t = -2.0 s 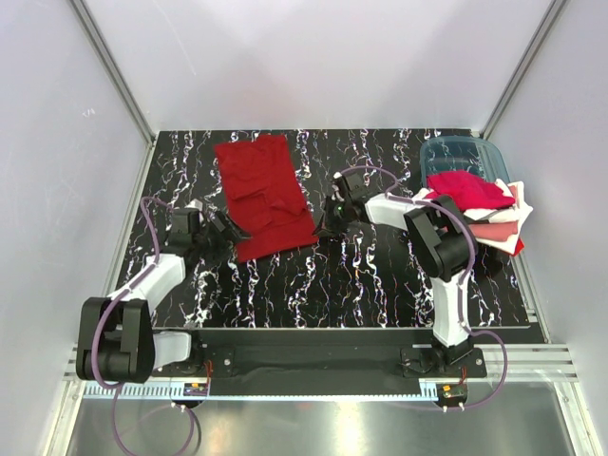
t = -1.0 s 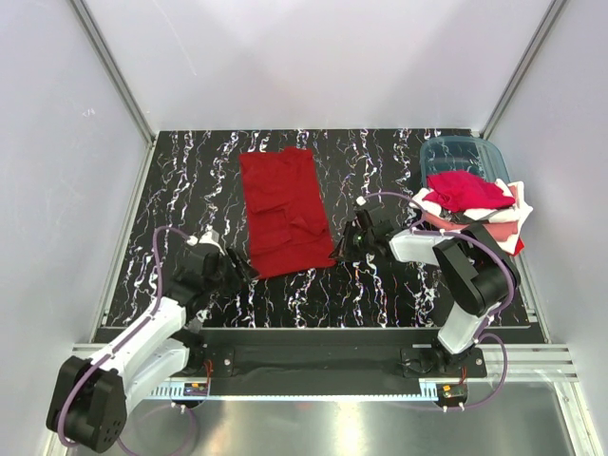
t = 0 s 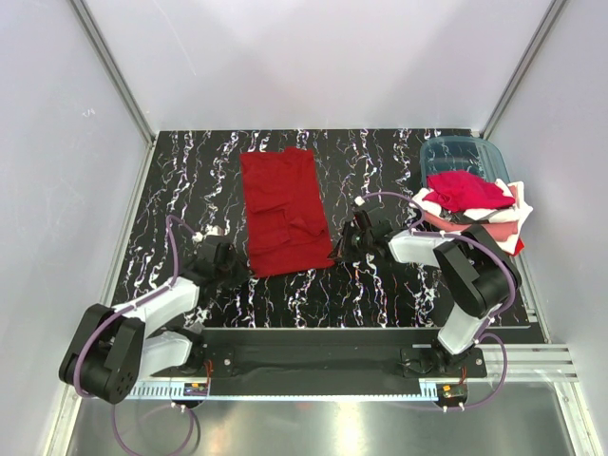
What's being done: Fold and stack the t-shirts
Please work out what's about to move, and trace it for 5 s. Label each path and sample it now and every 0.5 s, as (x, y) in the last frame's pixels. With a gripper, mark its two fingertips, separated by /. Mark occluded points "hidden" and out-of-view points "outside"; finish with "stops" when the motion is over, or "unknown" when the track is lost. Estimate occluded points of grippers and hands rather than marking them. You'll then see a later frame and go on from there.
dark red t-shirt: (285, 213) (285, 213) (285, 213) (283, 212) (280, 205) (282, 231) (282, 231) (282, 231) (282, 231) (286, 230) (294, 227)
robot's left gripper: (253, 272)/(253, 272) (243, 276)/(259, 266) (251, 272)/(256, 269) (255, 267)/(255, 267) (251, 210)/(251, 210) (245, 293)/(259, 286) (242, 302)/(260, 293) (244, 302)/(260, 293) (254, 292)/(255, 292) (259, 297)/(259, 297) (266, 275)/(266, 275)
robot's right gripper: (330, 257)/(330, 257) (330, 254)/(330, 254) (330, 254)/(330, 254) (327, 250)/(327, 250) (315, 200)/(315, 200) (338, 272)/(348, 274) (329, 283)/(341, 286) (328, 280)/(328, 280) (326, 279)/(326, 279) (335, 279)/(335, 279) (348, 266)/(348, 266)

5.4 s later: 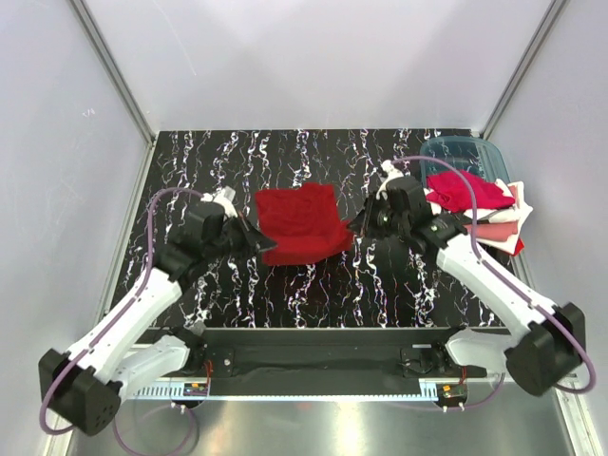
dark red t-shirt: (300, 225) (303, 218) (295, 201) (293, 197) (293, 203) (295, 211) stops
robot's left gripper: (275, 243)/(275, 243) (264, 217)/(264, 217) (239, 181)/(252, 160) (231, 193)/(246, 171) (236, 228)/(249, 207) (245, 215)/(260, 198) (251, 218)/(265, 205) (254, 216)/(269, 205) (255, 217)/(270, 205) (249, 218)/(264, 206) (240, 222)/(261, 205)
robot's right gripper: (349, 226)/(349, 226) (341, 190)/(341, 190) (306, 133)/(326, 140) (328, 183)/(346, 187) (334, 205)/(335, 205) (325, 220)/(339, 223) (334, 200)/(343, 203) (338, 203)/(340, 204) (336, 206)/(336, 206) (324, 193)/(330, 195) (329, 198)/(351, 208)

